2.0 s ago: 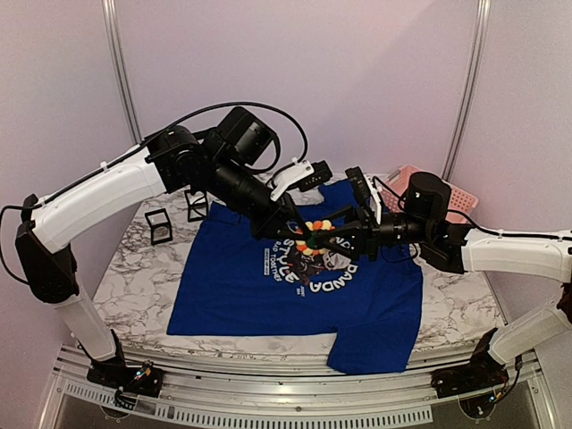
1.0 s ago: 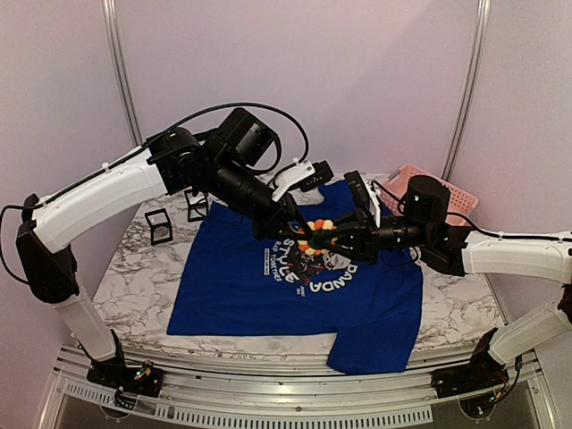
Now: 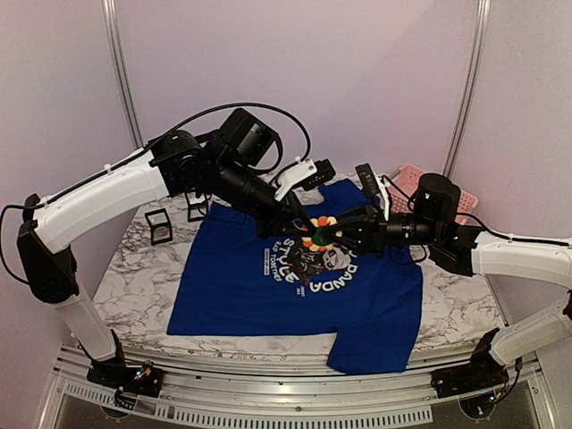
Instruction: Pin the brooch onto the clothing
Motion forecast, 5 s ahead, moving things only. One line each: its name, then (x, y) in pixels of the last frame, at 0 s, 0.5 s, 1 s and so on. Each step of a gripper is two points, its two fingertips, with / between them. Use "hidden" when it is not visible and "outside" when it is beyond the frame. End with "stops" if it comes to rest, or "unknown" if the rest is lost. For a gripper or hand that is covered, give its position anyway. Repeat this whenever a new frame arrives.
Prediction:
flower brooch: (322, 233) (319, 237) (318, 239) (317, 239) (317, 239) (318, 239) (322, 231) (330, 206) (335, 189) (330, 200) (322, 220)
robot's left gripper: (314, 232)/(314, 234) (311, 237)/(311, 239) (310, 236)/(311, 238) (310, 237)/(311, 238) (310, 237)/(310, 238) (310, 236)/(310, 238) (309, 231)/(315, 248) (297, 218)/(300, 240) (321, 190)/(323, 196) (319, 198)/(319, 199) (307, 232)/(307, 233)
robot's right gripper: (324, 231)/(324, 224) (318, 230)/(319, 221) (318, 233)/(319, 225) (318, 238)/(319, 228) (317, 238)/(318, 234) (318, 236)/(318, 233) (323, 231)/(324, 228) (333, 198)/(333, 195) (338, 188)/(338, 185) (327, 210)/(329, 185) (337, 219)/(342, 195)

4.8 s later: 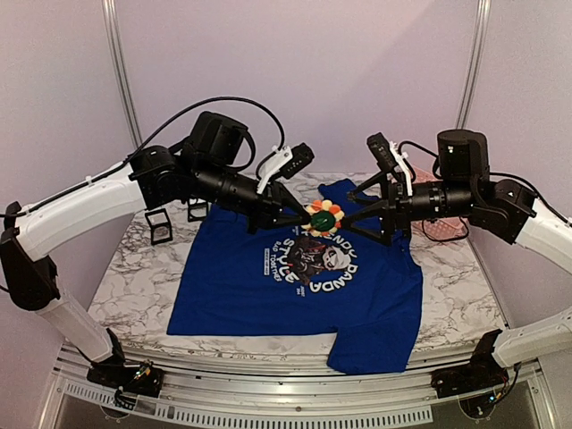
flower brooch: (323, 218) (320, 224) (317, 229) (345, 162) (357, 140) (356, 146) (350, 169) (330, 217) (329, 224) stops
robot's left gripper: (310, 219)/(310, 220) (304, 242)/(304, 242) (302, 237)/(303, 241) (303, 197)/(311, 215) (338, 142)/(346, 159) (356, 149)/(358, 154) (347, 182)/(348, 184) (326, 224)/(327, 227) (325, 231)/(326, 233) stops
robot's right gripper: (341, 223)/(346, 197) (321, 238)/(323, 220) (316, 232)/(316, 230) (353, 152)/(354, 151) (374, 134)/(373, 133) (366, 140)/(366, 139) (375, 154)/(378, 135) (355, 204)/(360, 175) (339, 232)/(336, 212) (330, 231)/(327, 219) (327, 227)/(325, 223)

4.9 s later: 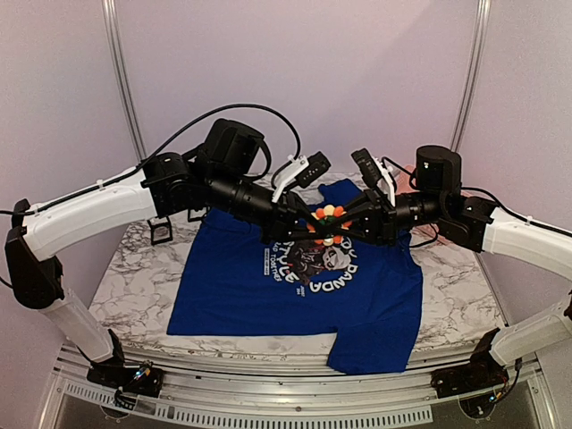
flower brooch: (328, 225) (327, 225) (331, 212) (337, 202) stops
robot's left gripper: (326, 232)/(326, 234) (325, 233)/(326, 235) (316, 224)/(320, 241) (325, 207)/(327, 212) (328, 209)/(328, 210) stops
robot's right gripper: (327, 228)/(325, 223) (326, 227)/(325, 224) (331, 208)/(331, 205) (335, 201)/(335, 199) (337, 209)/(334, 199) (337, 223)/(335, 214) (335, 218)/(334, 214) (334, 213)/(334, 209) (334, 206)/(334, 200) (334, 202)/(334, 196) (336, 201)/(336, 197)

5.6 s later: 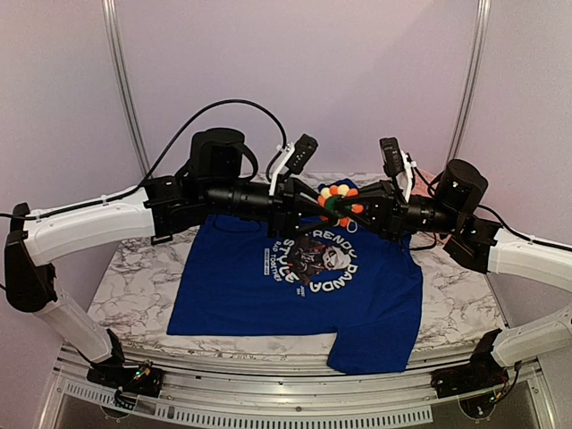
flower brooch: (340, 205) (340, 203) (340, 202) (339, 201) (337, 200) (337, 199) (337, 199) (338, 199) (338, 198) (338, 196) (343, 182)
robot's left gripper: (334, 209)/(338, 220) (340, 213)/(341, 216) (339, 210)/(340, 213) (339, 208)/(340, 211) (337, 208)/(338, 211) (329, 199)/(333, 216) (335, 192)/(341, 207) (339, 201)/(340, 205) (338, 200)/(340, 206) (332, 197)/(336, 217) (317, 173)/(321, 183)
robot's right gripper: (336, 203)/(335, 200) (336, 203)/(335, 200) (338, 212)/(336, 202) (342, 210)/(342, 206) (342, 208)/(342, 206) (343, 206)/(343, 204) (342, 206)/(342, 204) (342, 206)/(342, 204) (343, 206)/(343, 205) (344, 203)/(344, 201) (348, 188)/(348, 187)

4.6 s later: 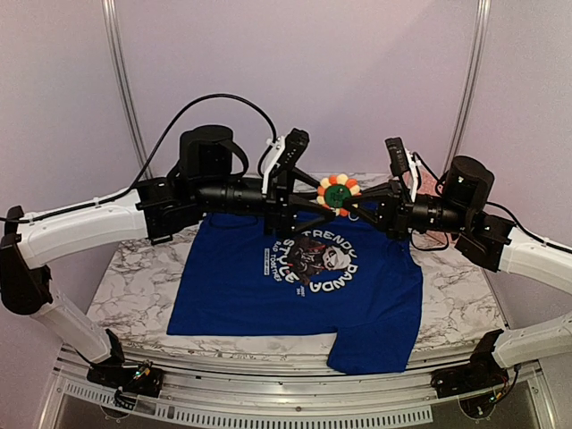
flower brooch: (339, 195) (344, 180) (345, 177) (345, 189) (344, 202) (343, 205) (342, 203) (340, 202) (338, 201) (336, 199) (334, 198)
robot's left gripper: (328, 191)/(334, 214) (324, 183)/(329, 192) (336, 187)/(339, 191) (326, 179)/(336, 198) (328, 188)/(333, 205) (336, 206)/(337, 208) (335, 205)/(335, 206) (333, 205)/(334, 207) (332, 203)/(333, 204) stops
robot's right gripper: (344, 201)/(344, 200) (349, 184)/(350, 183) (350, 182)/(351, 181) (352, 196)/(353, 195) (349, 211)/(348, 209) (349, 212)/(348, 210) (348, 213)/(342, 201) (335, 211)/(332, 206) (334, 206)/(333, 202) (332, 205)/(331, 202) (330, 202)/(329, 200)

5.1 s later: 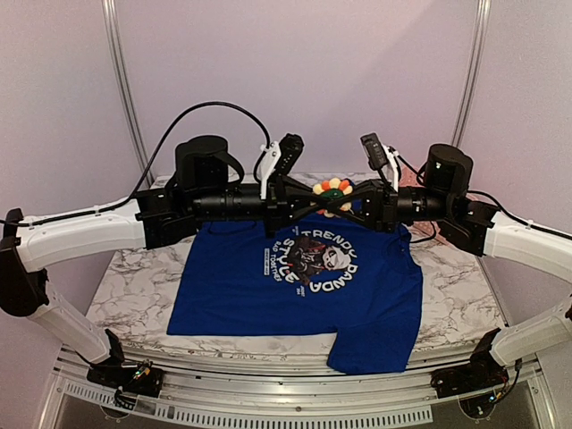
flower brooch: (333, 198) (329, 202) (332, 203) (335, 205) (337, 209) (340, 214) (339, 213) (349, 197) (359, 220) (367, 235) (373, 246)
robot's left gripper: (327, 201)/(328, 203) (323, 205)/(324, 208) (326, 205)/(327, 208) (332, 214)/(332, 216) (333, 216)/(333, 219) (333, 216)/(333, 219) (333, 216)/(333, 219) (313, 214)/(323, 243) (256, 287)/(255, 312) (256, 286)/(251, 314) (337, 261)/(339, 283)
robot's right gripper: (329, 204)/(329, 201) (325, 209)/(325, 206) (324, 211)/(324, 202) (337, 223)/(335, 206) (347, 237)/(345, 220) (341, 225)/(337, 212) (337, 219)/(336, 216) (349, 198)/(350, 197) (361, 234)/(362, 234) (369, 248)/(370, 249) (372, 246)/(373, 248)

